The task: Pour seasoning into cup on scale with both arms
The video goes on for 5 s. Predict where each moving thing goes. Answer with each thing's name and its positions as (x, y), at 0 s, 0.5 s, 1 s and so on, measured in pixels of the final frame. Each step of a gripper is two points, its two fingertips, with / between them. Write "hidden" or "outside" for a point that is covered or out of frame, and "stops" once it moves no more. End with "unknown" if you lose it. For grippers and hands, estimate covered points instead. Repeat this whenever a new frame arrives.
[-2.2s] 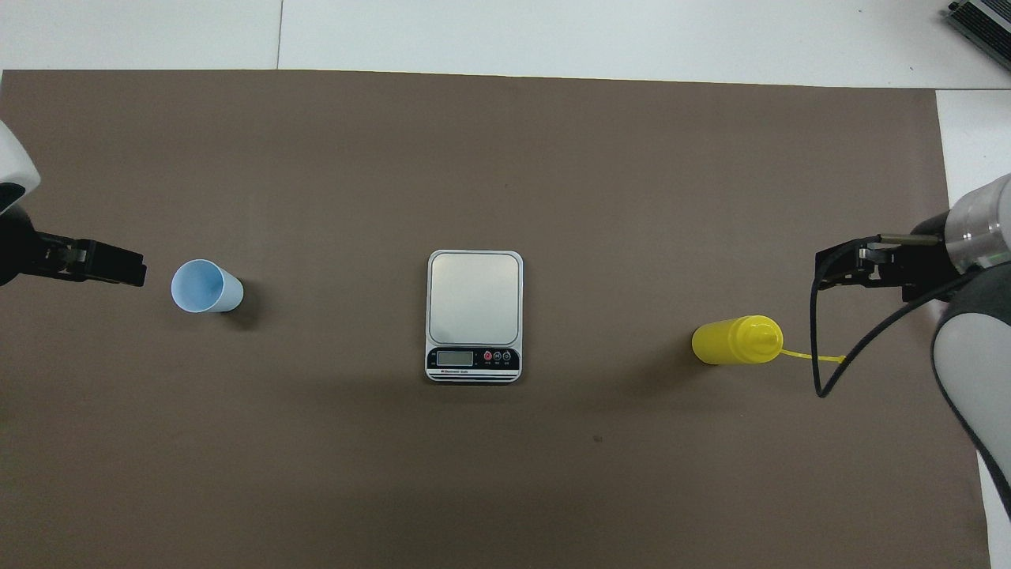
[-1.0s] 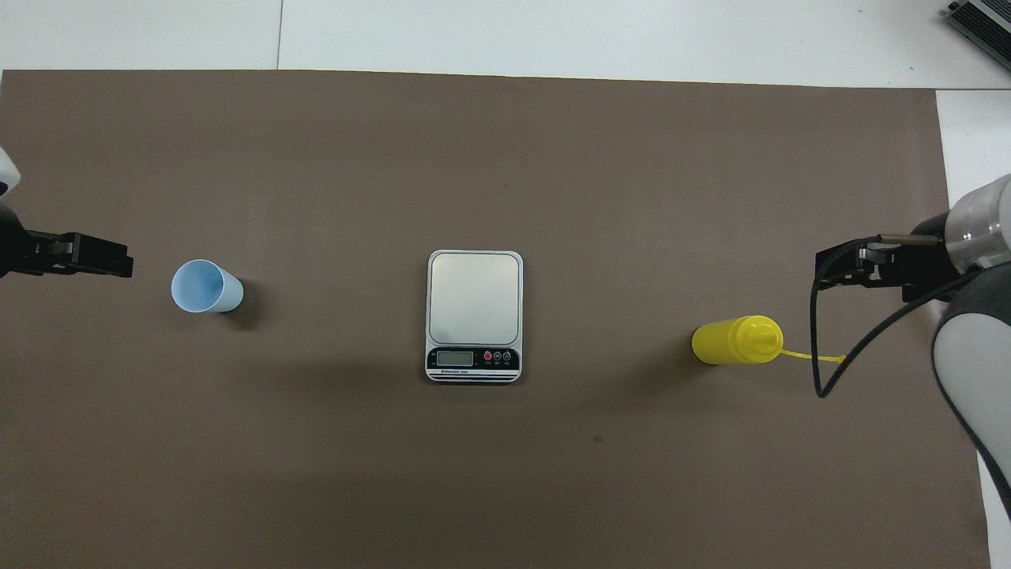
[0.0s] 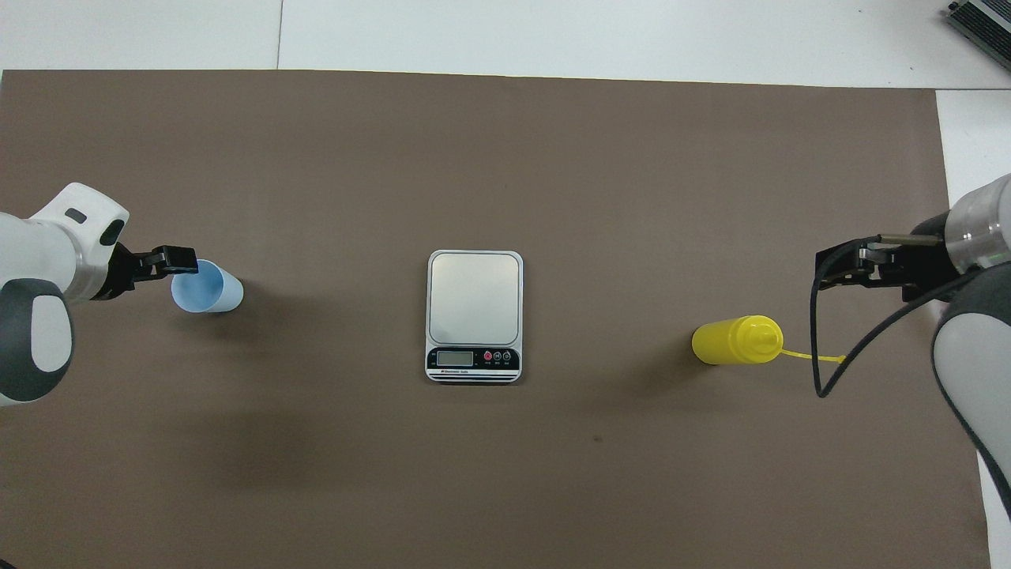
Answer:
light blue cup: (207, 288) (207, 288) (206, 284) (216, 269) (298, 261) (381, 253) (437, 271) (464, 284) stops
robot's left gripper: (187, 264)/(128, 280) (199, 280)/(141, 298) (204, 285)/(172, 296) (178, 269)/(176, 270) (223, 232)/(221, 233) (358, 255)/(356, 255) (426, 277)/(424, 277) (444, 285)/(442, 285) (443, 276)/(441, 277) (454, 279)/(432, 282) (432, 245)/(370, 254)

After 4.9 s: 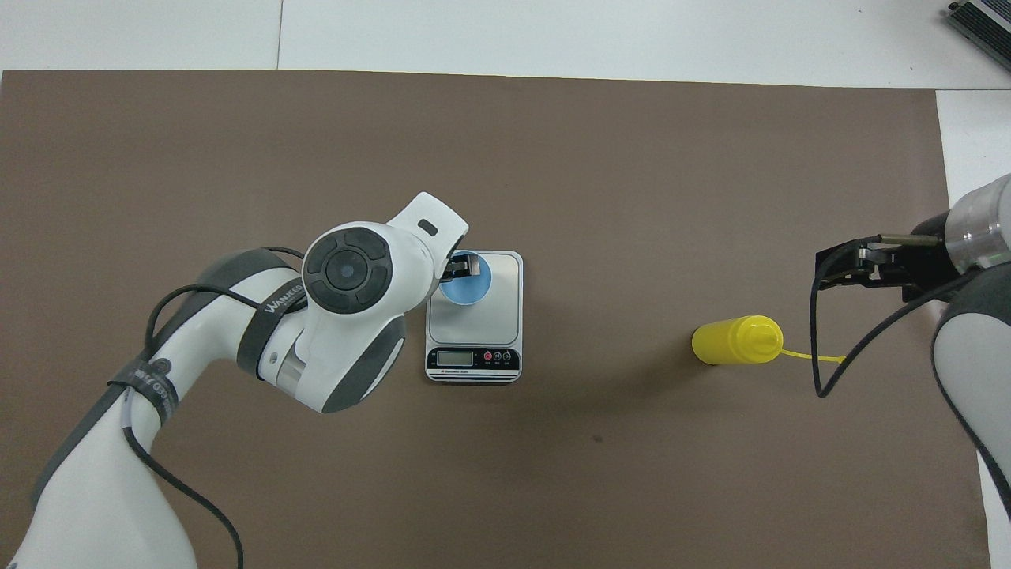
yellow squeeze bottle: (738, 340) (738, 340) (738, 340) (738, 340) (738, 340) (738, 340) (738, 340) (738, 340) (723, 325) (679, 297) (634, 260)
robot's left gripper: (454, 264)/(398, 272) (357, 232)/(288, 234) (244, 242)/(166, 238) (153, 254)/(68, 248) (141, 262)/(55, 254) (133, 266)/(47, 258) (103, 259)/(14, 256) stops
robot's right gripper: (904, 291)/(822, 280) (904, 291)/(822, 280) (905, 291)/(823, 280) (937, 299)/(857, 281) (904, 338)/(845, 289) (837, 348)/(798, 294) (779, 370)/(754, 314) (752, 371)/(735, 314) (722, 348)/(714, 310) (680, 313)/(672, 282) (651, 277)/(645, 245)

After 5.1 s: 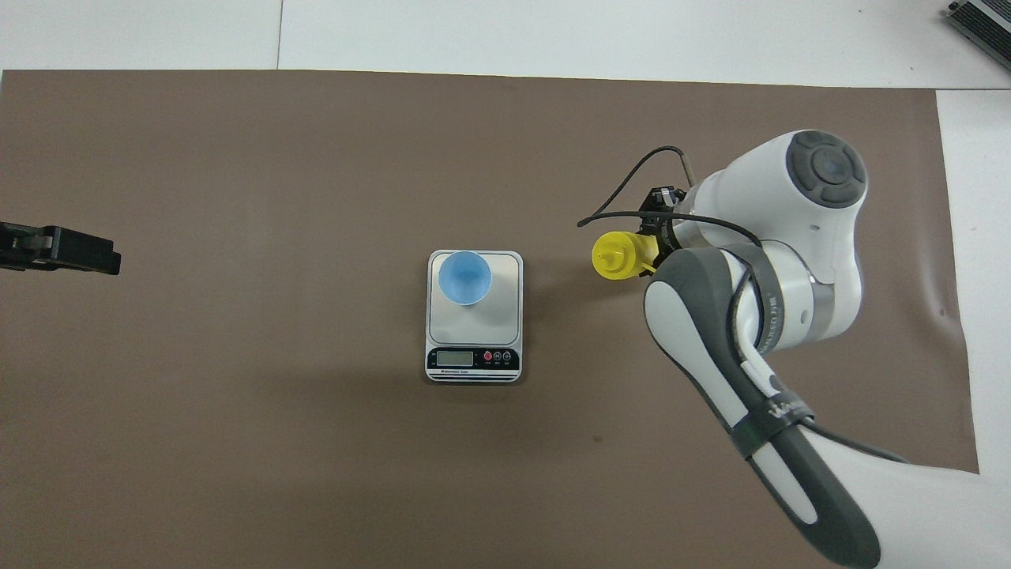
yellow squeeze bottle: (627, 254) (591, 228) (572, 195) (547, 184) (537, 185) (531, 169) (529, 158) (524, 162) (522, 167) (533, 184) (555, 199)
robot's right gripper: (646, 270)/(638, 238) (610, 235)/(597, 203) (565, 216)/(551, 185) (553, 199)/(531, 172) (549, 200)/(520, 180) (547, 183)/(515, 164) (543, 165)/(512, 146) (533, 174)/(503, 155) (532, 177)/(503, 158) (542, 197)/(526, 166) (559, 221)/(563, 185)

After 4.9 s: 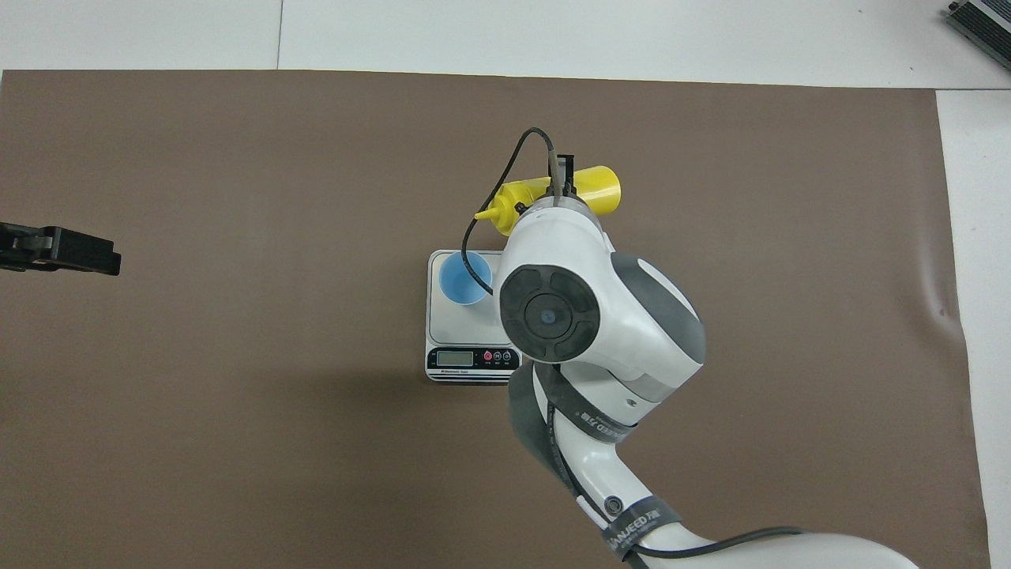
yellow squeeze bottle: (554, 198) (561, 205) (614, 243) (666, 284) (710, 320) (719, 339) stops
robot's right gripper: (562, 216)/(564, 179) (574, 230)/(584, 196) (618, 263)/(621, 230) (661, 304)/(659, 272) (707, 345)/(703, 314) (744, 367)/(737, 308) (817, 375)/(797, 317) (831, 359)/(781, 314) (836, 325)/(768, 304) (876, 273)/(795, 263) (922, 276)/(836, 272)

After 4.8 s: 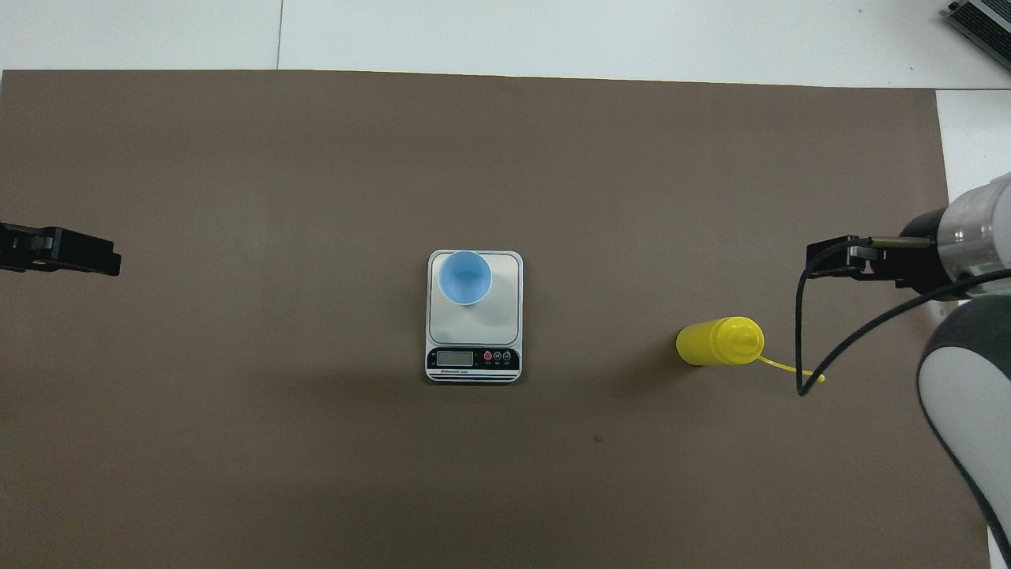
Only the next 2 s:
robot's right gripper: (900, 277)/(816, 269) (932, 270)/(845, 271) (932, 272)/(847, 277) (926, 277)/(843, 284) (918, 278)/(837, 286)

